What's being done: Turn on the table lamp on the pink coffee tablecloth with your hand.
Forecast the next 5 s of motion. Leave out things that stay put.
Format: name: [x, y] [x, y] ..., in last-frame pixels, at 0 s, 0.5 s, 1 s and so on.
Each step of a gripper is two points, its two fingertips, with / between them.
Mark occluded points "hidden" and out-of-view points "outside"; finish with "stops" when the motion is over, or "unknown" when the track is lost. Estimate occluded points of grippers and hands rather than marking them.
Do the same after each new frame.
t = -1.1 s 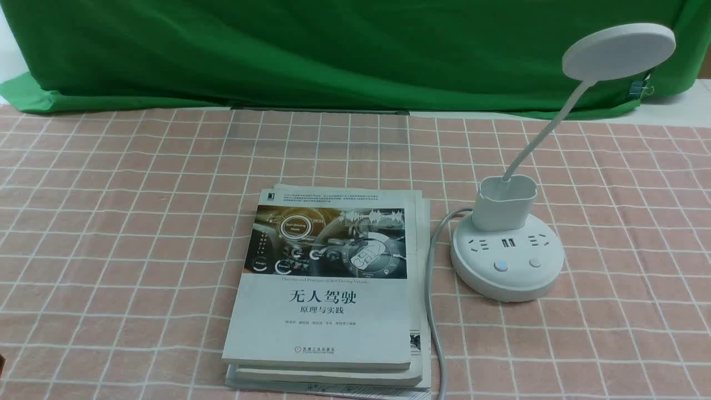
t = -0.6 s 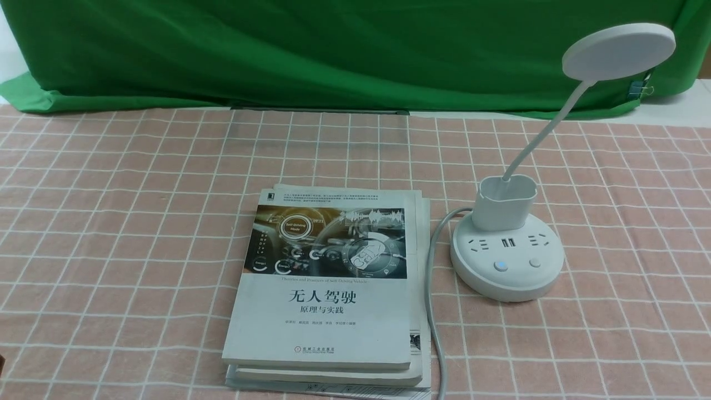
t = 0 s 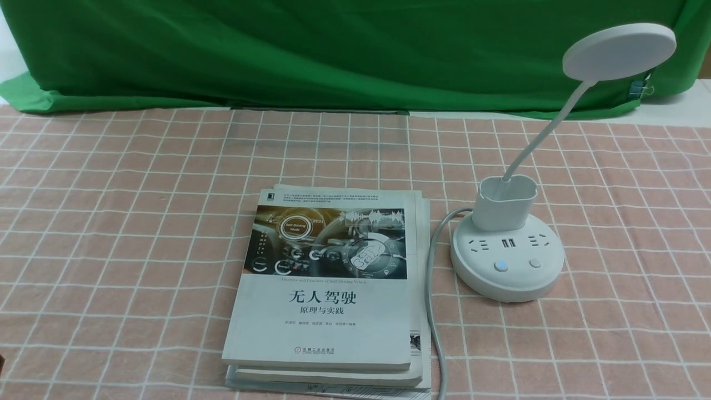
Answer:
robot's right gripper: outside outside outside [600, 272]/[602, 271] [544, 261]/[546, 260] [542, 251]/[544, 250] [536, 247]/[538, 246] [530, 251]/[532, 251] [550, 244]/[553, 243] [616, 288]/[618, 288] outside

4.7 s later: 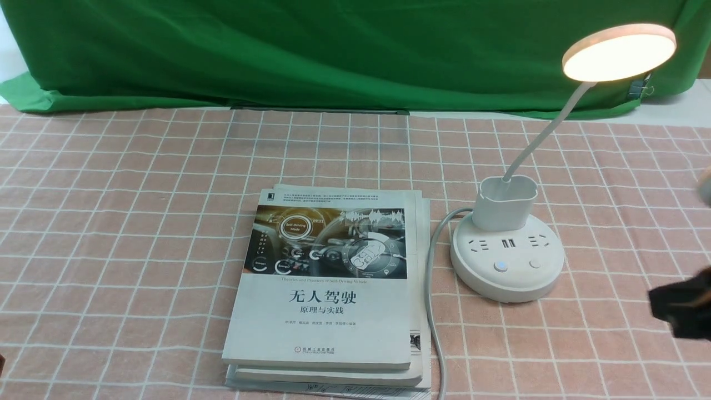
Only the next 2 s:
robot's right gripper: [660, 299]/[663, 299] outside outside outside outside

